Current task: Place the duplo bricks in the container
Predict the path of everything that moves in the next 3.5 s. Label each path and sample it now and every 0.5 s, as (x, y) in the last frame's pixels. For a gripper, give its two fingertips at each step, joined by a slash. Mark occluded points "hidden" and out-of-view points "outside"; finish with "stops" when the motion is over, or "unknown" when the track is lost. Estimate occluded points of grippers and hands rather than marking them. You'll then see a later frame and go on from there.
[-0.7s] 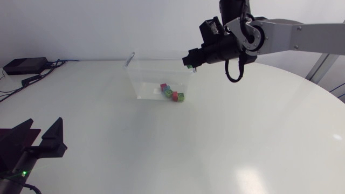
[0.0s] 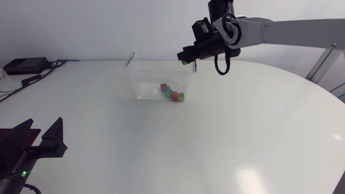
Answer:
green duplo brick: (185, 61) (182, 64) (179, 71) (176, 78) (173, 85) stops
robot's right gripper: (181, 61)/(187, 59) (178, 61)/(185, 59) (174, 64)/(190, 60) (183, 43)/(203, 39) (210, 35)/(232, 31) (242, 46)/(270, 43) (262, 70)/(293, 67) (271, 96)/(304, 93)

